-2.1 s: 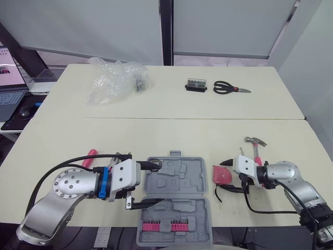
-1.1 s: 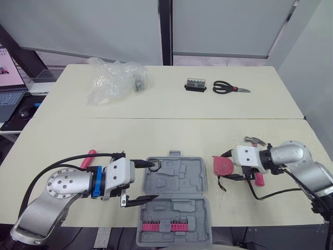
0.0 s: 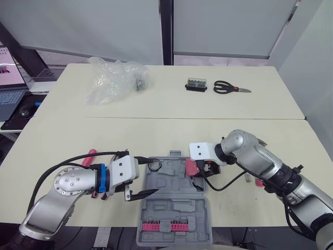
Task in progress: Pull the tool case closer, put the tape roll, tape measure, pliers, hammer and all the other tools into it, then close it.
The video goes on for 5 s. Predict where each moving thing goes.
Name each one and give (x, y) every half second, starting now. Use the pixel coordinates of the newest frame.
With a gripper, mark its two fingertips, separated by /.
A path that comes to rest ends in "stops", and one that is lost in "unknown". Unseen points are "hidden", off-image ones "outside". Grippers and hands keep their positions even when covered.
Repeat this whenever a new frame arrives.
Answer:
left gripper: (155, 161)/(159, 190) (156, 161)/(160, 190) (157, 163)/(161, 192) (157, 163)/(161, 192) (157, 162)/(161, 192) (156, 163)/(160, 191) (149, 159)/(155, 187) (72, 160)/(91, 174) (38, 192)/(61, 198) (37, 201)/(61, 206) (62, 198)/(85, 204)
right gripper: (194, 158)/(193, 176) (193, 158)/(192, 176) (193, 156)/(193, 174) (192, 154)/(194, 170) (190, 160)/(192, 171) (191, 161)/(192, 171) (192, 160)/(193, 170) (238, 149)/(234, 156) (288, 170)/(276, 185) (273, 158)/(263, 178) (215, 137)/(216, 164)

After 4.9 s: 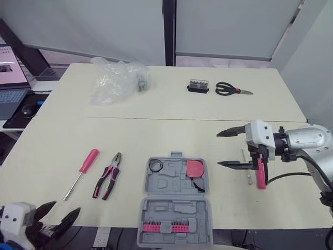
pink and black pliers: (107, 176) (107, 176) (107, 176) (108, 168) (132, 162) (169, 169) (171, 171) (173, 172) (175, 171) (178, 171) (174, 178)
left gripper: (57, 201)/(81, 208) (84, 184)/(105, 189) (105, 170)/(122, 174) (107, 162)/(119, 164) (132, 155)/(141, 162) (172, 162)/(175, 174) (175, 164)/(177, 176) (178, 165)/(179, 177) (174, 162)/(175, 186) (143, 168)/(141, 196) (133, 174)/(131, 202)
right gripper: (216, 135)/(217, 163) (210, 141)/(212, 169) (205, 147)/(208, 176) (207, 151)/(210, 179) (213, 153)/(214, 181) (214, 156)/(212, 182) (201, 161)/(200, 180) (189, 165)/(188, 178) (186, 166)/(185, 177) (191, 165)/(190, 176) (185, 171)/(183, 181)

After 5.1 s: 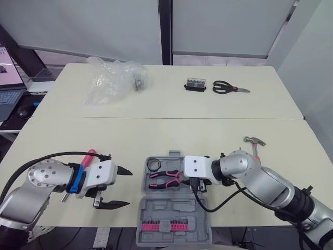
pink tape measure: hidden hidden hidden hidden hidden (194, 167) (194, 167) (194, 166) (195, 164) (194, 159) (192, 153)
pink and black pliers: (172, 179) (170, 181) (169, 182) (169, 182) (169, 182) (169, 182) (169, 182) (170, 179) (171, 177) (170, 171) (170, 165)
grey tool case: (175, 201) (175, 201) (175, 201) (175, 201) (175, 201) (175, 201) (175, 201) (175, 198) (174, 195) (174, 189) (173, 182)
black tape roll: (155, 165) (155, 165) (155, 165) (155, 165) (155, 165) (155, 165) (155, 165) (156, 162) (157, 159) (156, 155) (156, 150)
left gripper: (133, 174)/(131, 203) (133, 173)/(132, 202) (135, 171)/(134, 200) (136, 171)/(136, 199) (134, 170)/(136, 198) (131, 177)/(133, 197) (132, 198)/(132, 200) (140, 192)/(140, 194) (149, 186)/(147, 188) (149, 180)/(147, 182) (149, 174)/(148, 176)
right gripper: (183, 173)/(181, 182) (181, 176)/(179, 184) (172, 171)/(174, 182) (169, 173)/(172, 181) (172, 180)/(173, 183) (186, 184)/(186, 186) (217, 190)/(217, 191) (209, 190)/(209, 191) (202, 190)/(202, 191) (200, 183)/(200, 184) (199, 176)/(199, 178)

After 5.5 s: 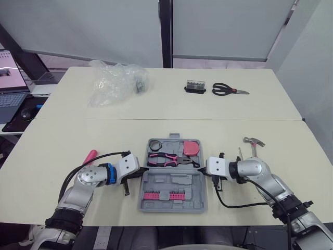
clear tester screwdriver: (245, 166) (245, 166) (245, 166) (245, 166) (245, 166) (245, 166) (245, 166) (240, 166) (228, 166) (218, 166) (218, 166)
left gripper: (149, 168)/(148, 170) (146, 169)/(145, 171) (90, 178)/(100, 184) (34, 187)/(55, 197) (94, 165)/(107, 185) (140, 152)/(145, 181) (155, 154)/(157, 185) (156, 153)/(159, 185) (156, 153)/(159, 184) (157, 152)/(161, 182) (158, 152)/(162, 183)
right gripper: (198, 169)/(198, 171) (208, 166)/(208, 168) (249, 163)/(245, 175) (289, 160)/(281, 182) (271, 160)/(261, 179) (254, 161)/(241, 174) (245, 162)/(230, 167) (242, 163)/(232, 166) (230, 165)/(226, 166) (221, 165)/(215, 165) (225, 158)/(214, 161)

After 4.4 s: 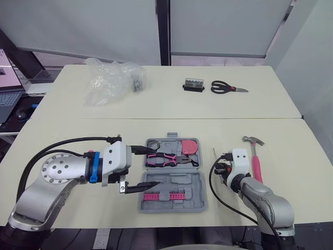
left gripper: (157, 152)/(161, 182) (158, 152)/(162, 183) (158, 154)/(162, 184) (160, 154)/(164, 183) (161, 155)/(166, 185) (161, 155)/(167, 185) (163, 154)/(169, 184) (166, 152)/(171, 182) (169, 149)/(174, 180) stops
right gripper: (220, 165)/(215, 166) (224, 162)/(211, 161) (229, 139)/(224, 159) (212, 160)/(229, 168) (210, 164)/(226, 168) (216, 164)/(224, 167) (220, 164)/(223, 166) (222, 162)/(222, 165) (225, 161)/(221, 163) (227, 162)/(220, 164) (228, 162)/(219, 165)

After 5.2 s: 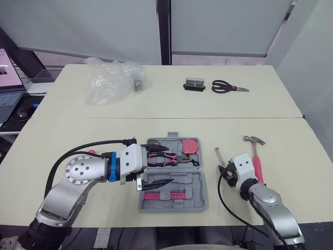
clear tester screwdriver: (223, 163) (223, 162) (200, 165) (185, 171) (170, 178) (166, 177) stops
left gripper: (170, 149)/(174, 179) (166, 150)/(170, 180) (126, 162)/(130, 189) (129, 163)/(132, 190) (132, 164)/(135, 191) (135, 163)/(138, 190) (136, 161)/(140, 189) (140, 162)/(144, 190) (140, 161)/(146, 189) (84, 159)/(101, 176) (47, 179)/(68, 191)
right gripper: (229, 162)/(218, 166) (225, 162)/(221, 164) (203, 163)/(203, 167) (188, 170)/(187, 173) (172, 176)/(171, 179) (168, 176)/(167, 179) (166, 172)/(165, 174) (170, 175)/(170, 178) (170, 176)/(170, 178) (211, 153)/(210, 155) (269, 155)/(261, 167)

